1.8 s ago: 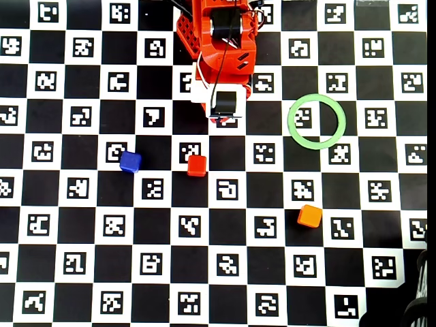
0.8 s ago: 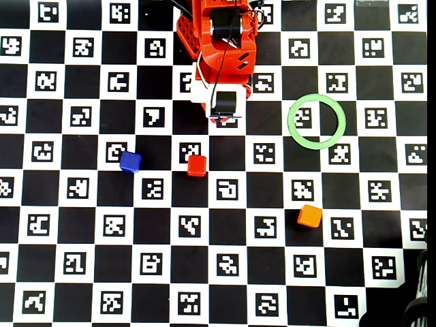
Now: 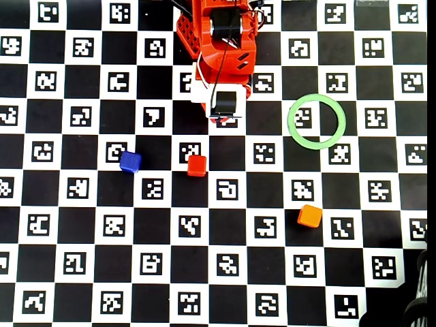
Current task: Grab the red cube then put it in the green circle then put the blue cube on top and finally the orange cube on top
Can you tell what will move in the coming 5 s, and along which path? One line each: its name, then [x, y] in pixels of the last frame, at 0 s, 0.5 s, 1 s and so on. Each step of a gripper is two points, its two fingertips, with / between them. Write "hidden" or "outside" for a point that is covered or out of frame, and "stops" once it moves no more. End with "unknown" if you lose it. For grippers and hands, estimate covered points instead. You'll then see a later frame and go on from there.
red robot gripper: [224, 120]/[218, 120] [224, 120]/[218, 120] [228, 120]/[222, 121] [228, 118]/[222, 117] [230, 113]/[224, 109] [213, 145]/[214, 120] [191, 179]/[198, 139] [186, 186]/[194, 146] [189, 185]/[196, 148] [191, 193]/[197, 153] [192, 200]/[198, 157]

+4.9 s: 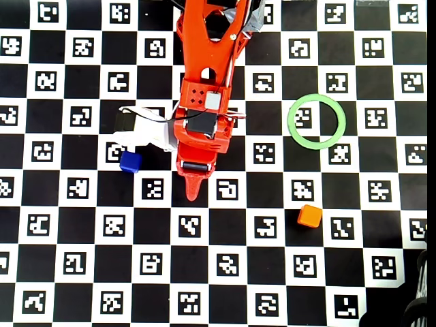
red robot gripper: [191, 200]/[198, 157] [192, 200]/[198, 156] [192, 196]/[198, 157] [197, 173]/[200, 155] [204, 164]/[207, 146] [219, 155]/[222, 136] [266, 145]/[268, 125] [313, 134]/[314, 114] [326, 134]/[326, 114] [330, 136]/[329, 117] [322, 133]/[321, 114]

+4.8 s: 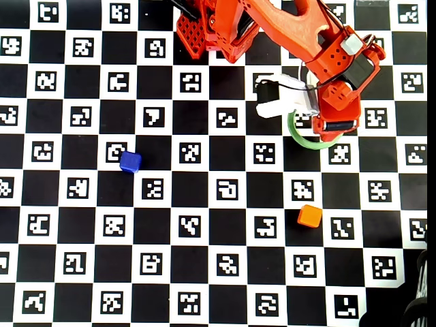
red robot gripper: [324, 134]/[323, 115] [320, 130]/[319, 111] [322, 126]/[321, 107] [324, 129]/[322, 110] [319, 129]/[319, 110] [318, 129]/[318, 110] [318, 129]/[317, 110] [316, 141]/[316, 110] [322, 144]/[320, 108] [315, 154]/[312, 115] [246, 175]/[246, 134]

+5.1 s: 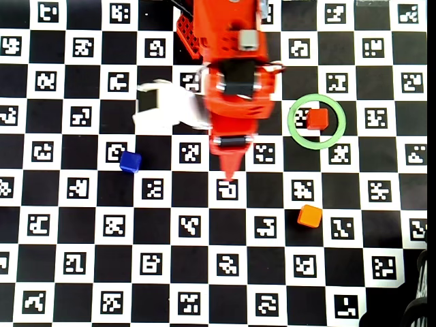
red robot gripper: [229, 179]/[230, 138] [161, 177]/[167, 137] [132, 183]/[138, 143] [129, 191]/[133, 151] [131, 188]/[134, 150] [129, 193]/[134, 151] [132, 193]/[136, 151] [135, 194]/[137, 152] [129, 196]/[137, 152] [121, 196]/[136, 151] [119, 195]/[136, 151]

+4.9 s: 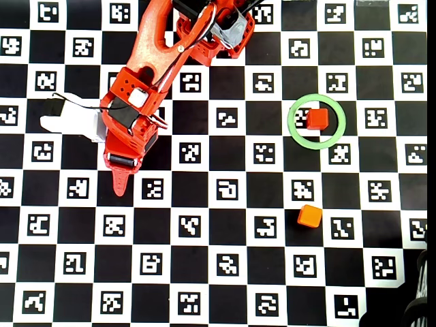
blue cube: [130, 162] [130, 162] [130, 162] [133, 159] [128, 154] [180, 157] [212, 159] hidden hidden hidden hidden
red robot gripper: [119, 196]/[136, 151] [117, 192]/[136, 151] [121, 183]/[136, 151] [127, 168]/[136, 150] [120, 163]/[130, 145] [172, 166]/[181, 147] [228, 159]/[234, 140] [290, 138]/[291, 118] [326, 125]/[324, 104] [324, 125]/[322, 105] [322, 125]/[321, 105]

